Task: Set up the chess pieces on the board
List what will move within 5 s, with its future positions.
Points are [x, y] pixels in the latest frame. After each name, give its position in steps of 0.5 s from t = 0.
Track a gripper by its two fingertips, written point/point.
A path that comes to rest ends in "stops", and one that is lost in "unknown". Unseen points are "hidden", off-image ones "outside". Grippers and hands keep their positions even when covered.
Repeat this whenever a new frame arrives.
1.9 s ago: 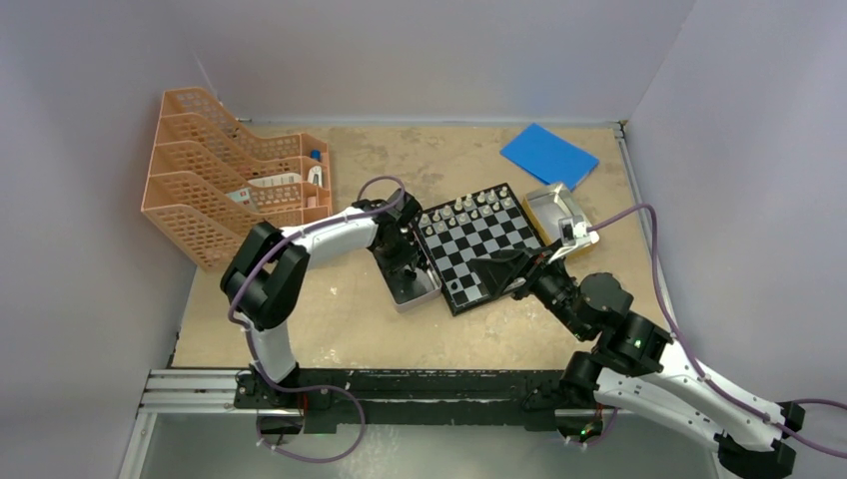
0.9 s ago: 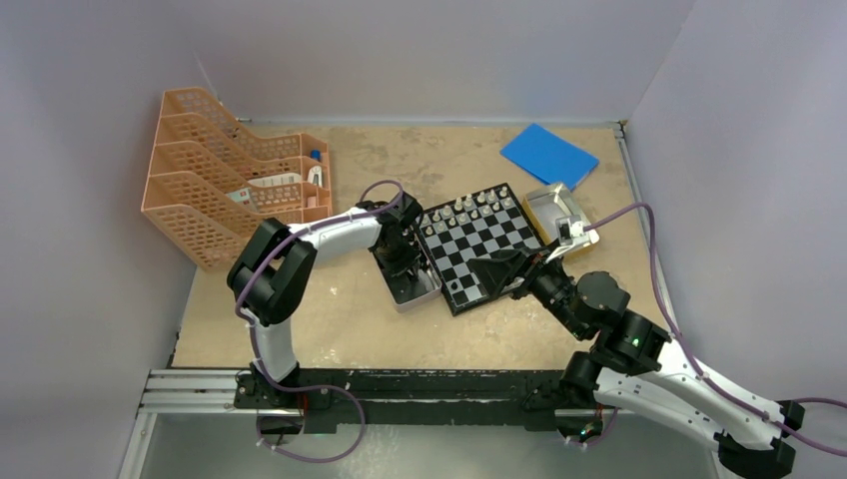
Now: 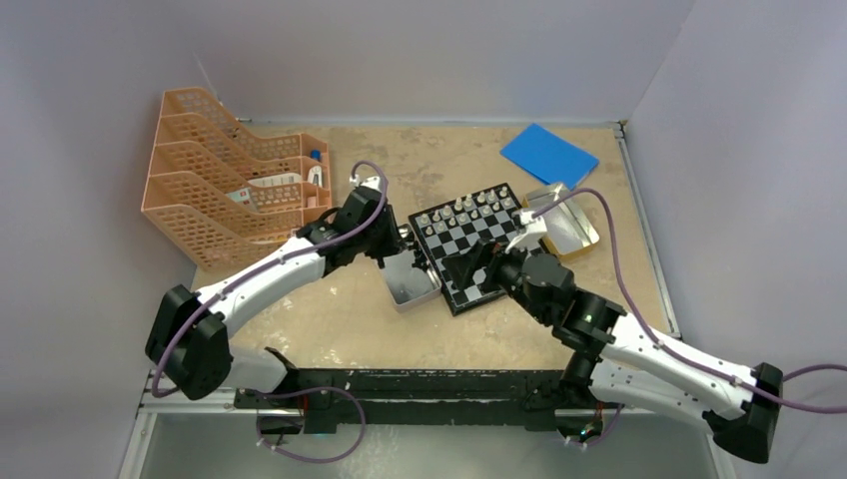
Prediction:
robot's left gripper: [398, 246]/[404, 245] [406, 249]/[411, 251] [429, 260]/[431, 266] [431, 260]/[433, 266] [431, 257]/[433, 264] [418, 246]/[428, 273] [390, 251]/[407, 277] [389, 275]/[406, 296] stops
robot's right gripper: [444, 259]/[476, 254] [441, 227]/[467, 225] [438, 235]/[446, 231] [430, 253]/[436, 250] [431, 252]/[431, 252] [468, 223]/[468, 223] [513, 227]/[513, 227] [530, 252]/[530, 252] [540, 265]/[540, 265] stops

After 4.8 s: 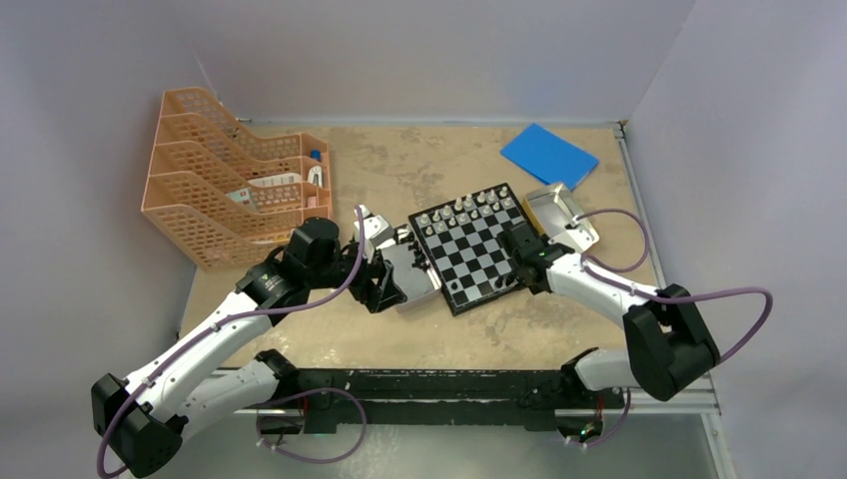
robot's left gripper: [388, 274]/[406, 297] [388, 274]/[406, 297] [388, 274]/[406, 297] [389, 276]/[407, 299] [390, 277]/[407, 300] [390, 279]/[407, 302] [391, 261]/[407, 272] [404, 257]/[414, 261] [423, 249]/[428, 255] [421, 260]/[425, 269] [423, 262]/[425, 269]
robot's right gripper: [540, 264]/[540, 264] [540, 263]/[540, 263] [540, 264]/[541, 265] [539, 262]/[541, 265] [537, 263]/[540, 266] [534, 257]/[541, 265] [537, 224]/[550, 237] [527, 208]/[552, 214] [517, 215]/[544, 215] stops

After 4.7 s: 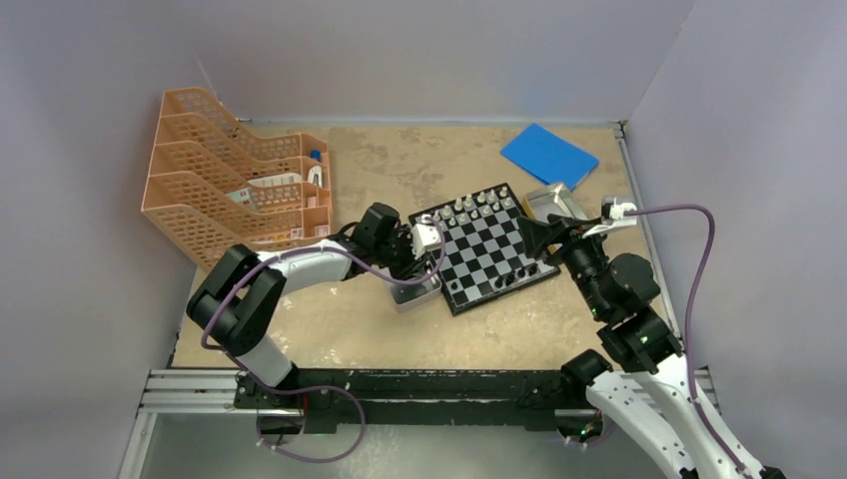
robot's left gripper: [421, 265]/[424, 273] [424, 262]/[426, 268] [425, 265]/[426, 269] [428, 264]/[429, 267] [424, 263]/[425, 266] [427, 243]/[428, 245] [463, 272]/[464, 274] [473, 275]/[474, 277] [473, 274]/[474, 276] [471, 276]/[472, 278] [467, 276]/[472, 283]
robot's right gripper: [519, 216]/[547, 213] [520, 217]/[547, 214] [522, 218]/[549, 216] [522, 218]/[549, 215] [521, 218]/[549, 215] [522, 218]/[549, 217] [536, 216]/[563, 217] [550, 216]/[577, 218] stops

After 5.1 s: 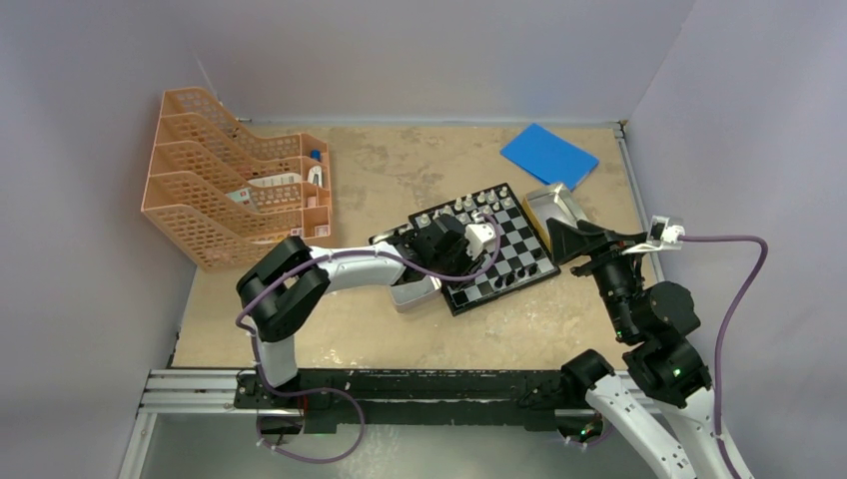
black chess piece: hidden [410, 270] [410, 270] [410, 270] [410, 270] hidden hidden hidden [437, 257] [441, 262] [444, 262]
robot's left gripper: [467, 273]/[473, 281] [455, 243]/[464, 250] [404, 249]/[411, 246] [403, 265]/[409, 260] [404, 268]/[412, 262] [408, 269]/[413, 265] [403, 257]/[408, 254] [415, 228]/[421, 230] [438, 254]/[440, 259] [442, 262]/[443, 269] [445, 260]/[446, 266]
robot's right gripper: [550, 216]/[577, 218] [550, 216]/[577, 218] [550, 216]/[577, 218] [550, 216]/[577, 218] [550, 217]/[578, 218] [551, 217]/[578, 218] [534, 221]/[561, 220] [479, 229]/[500, 225] [450, 236]/[458, 232] [445, 251]/[450, 249] [444, 260]/[447, 259]

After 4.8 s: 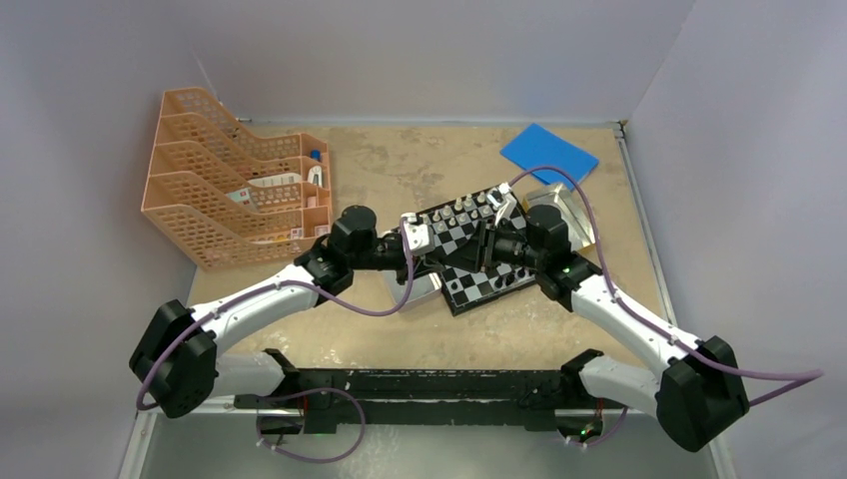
black chess piece: [443, 262] [446, 261] hidden hidden hidden hidden hidden hidden [479, 278] stops
robot's left gripper: [444, 260]/[445, 266] [445, 260]/[446, 267] [433, 256]/[438, 279] [393, 240]/[416, 270] [373, 248]/[404, 275] [371, 248]/[401, 273] [368, 246]/[399, 270] [368, 246]/[399, 270] [371, 252]/[400, 266] [393, 243]/[408, 250] [411, 234]/[418, 241]
robot's right gripper: [444, 259]/[448, 258] [445, 260]/[446, 260] [471, 239]/[472, 239] [488, 239]/[489, 239] [476, 261]/[477, 261] [477, 270]/[479, 270] [479, 272]/[480, 272] [480, 273]/[482, 274] [476, 257]/[483, 258] [485, 240]/[493, 241] [489, 237]/[497, 237]

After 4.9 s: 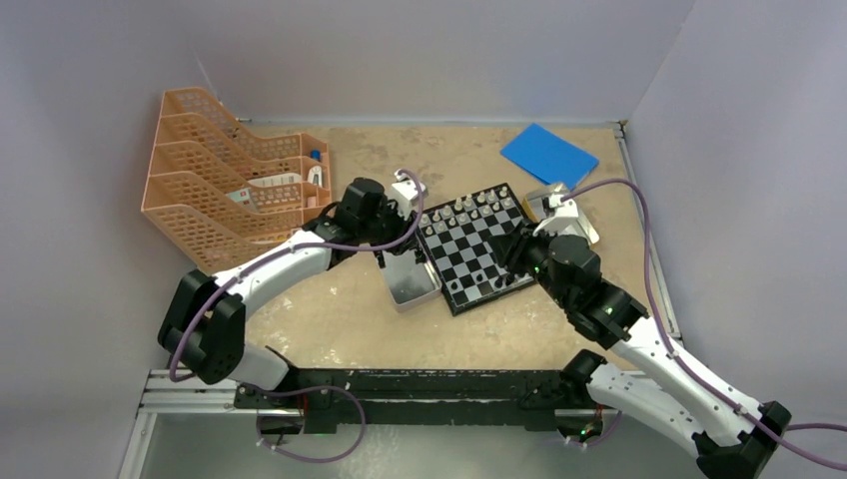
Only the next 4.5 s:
robot's left gripper: [409, 234]/[417, 242] [414, 245]/[420, 253] [416, 246]/[420, 253] [416, 249]/[419, 255] [418, 247]/[420, 250] [413, 244]/[415, 247] [415, 239]/[417, 241] [438, 271]/[440, 274] [456, 291]/[459, 293] [469, 294]/[471, 297]
robot's right gripper: [490, 237]/[498, 237] [486, 239]/[494, 238] [486, 238]/[494, 237] [486, 238]/[495, 237] [484, 239]/[493, 238] [482, 240]/[490, 239] [472, 245]/[502, 242] [486, 242]/[520, 241] [519, 231]/[552, 234] [530, 231]/[562, 234]

